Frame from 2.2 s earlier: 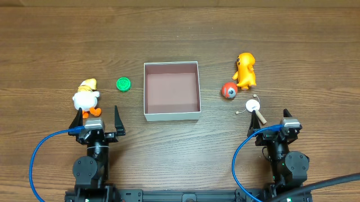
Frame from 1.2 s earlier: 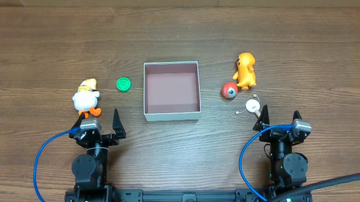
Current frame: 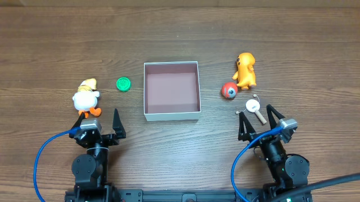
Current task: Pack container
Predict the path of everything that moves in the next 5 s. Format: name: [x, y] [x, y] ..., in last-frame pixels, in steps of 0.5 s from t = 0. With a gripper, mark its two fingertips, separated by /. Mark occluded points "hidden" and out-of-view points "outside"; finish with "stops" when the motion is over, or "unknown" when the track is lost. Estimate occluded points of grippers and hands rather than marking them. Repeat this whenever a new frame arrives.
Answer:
orange dinosaur toy: [245, 71] [245, 71] [245, 71] [245, 71] [245, 71] [245, 71] [246, 71] [247, 70] [233, 60] [201, 64] [184, 72]
robot's right gripper: [242, 113]/[268, 106] [260, 67]/[293, 69] [250, 57]/[282, 55] [247, 51]/[277, 49] [237, 61]/[260, 59] [242, 63]/[262, 62] [242, 67]/[260, 66] [249, 73]/[250, 73] [255, 50]/[256, 49] [196, 72]/[196, 72] [187, 75]/[188, 75]

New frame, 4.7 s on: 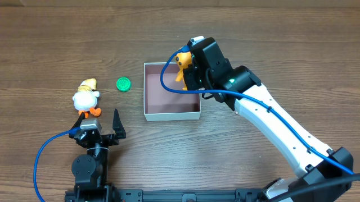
orange dinosaur toy: [186, 70] [183, 74] [183, 78] [184, 84] [184, 89] stops
red toy ball: hidden hidden hidden hidden hidden hidden [229, 90] [221, 93] [211, 97] [200, 101] hidden
robot's right gripper: [190, 71]/[191, 70] [185, 78]/[186, 77] [185, 78]/[186, 78] [181, 82]/[190, 80] [181, 84]/[190, 82] [230, 65]/[252, 66] [233, 78]/[255, 79] [223, 91]/[241, 90] [232, 93]/[241, 92] [196, 102]/[204, 98] [184, 104]/[192, 100]

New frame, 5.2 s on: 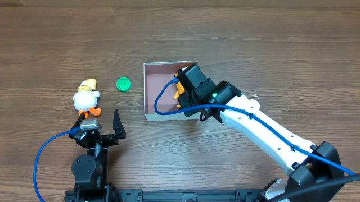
robot's right gripper: [186, 102]/[193, 98] [185, 106]/[197, 100] [184, 107]/[199, 99] [183, 103]/[196, 96] [190, 100]/[190, 100] [189, 103]/[189, 103] [189, 104]/[189, 104] [189, 104]/[189, 104] [181, 99]/[189, 95] [232, 76]/[250, 75] [268, 88]/[287, 90]

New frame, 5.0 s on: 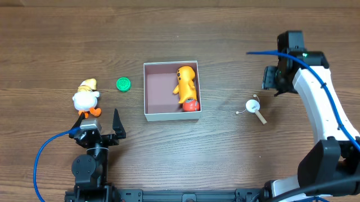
white rattle drum with wooden handle: [254, 109] [254, 109] [254, 109] [254, 109] [256, 110] [242, 69] [175, 74] [163, 81] [166, 98] stops
robot's right gripper: [269, 86]/[288, 88] [259, 110]/[273, 112] [255, 111]/[264, 113] [256, 117]/[263, 118] [256, 118]/[258, 119] [241, 78]/[243, 78] [176, 86]/[178, 84] [166, 91]/[169, 89] [166, 89]/[173, 85] [247, 57]/[272, 58] [290, 64]/[323, 75]

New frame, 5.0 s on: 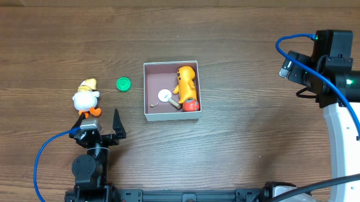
green round disc: [124, 84] [124, 84] [124, 84] [124, 84] [124, 84] [124, 84] hidden hidden [123, 80] [142, 79] [160, 79]
robot's left gripper: [86, 113]/[116, 110] [87, 108]/[119, 108] [83, 90]/[114, 86] [97, 81]/[125, 78] [111, 69]/[138, 73] [115, 79]/[139, 82] [110, 80]/[131, 82] [116, 80]/[128, 81] [113, 71]/[126, 72] [125, 41]/[139, 41] [169, 55]/[182, 60]

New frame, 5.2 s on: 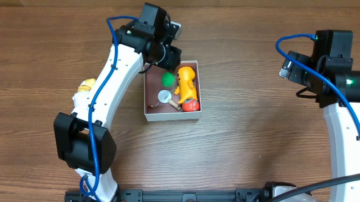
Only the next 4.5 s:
green round disc: [168, 79] [162, 81] [156, 83] [155, 84] [155, 84] [155, 84] [155, 84] [155, 84] hidden hidden
white plush duck with yellow hat: [87, 98] [87, 98] [87, 98] [87, 98] [87, 98] [90, 99] [100, 82] [130, 65] [164, 72] [164, 83]
robot's left gripper: [166, 58]/[180, 62] [151, 65]/[166, 68] [105, 76]/[132, 75] [74, 98]/[101, 89] [77, 101]/[102, 92] [87, 106]/[104, 100] [88, 89]/[90, 88] [128, 74]/[130, 74] [170, 83]/[171, 84] [164, 89]/[165, 89]

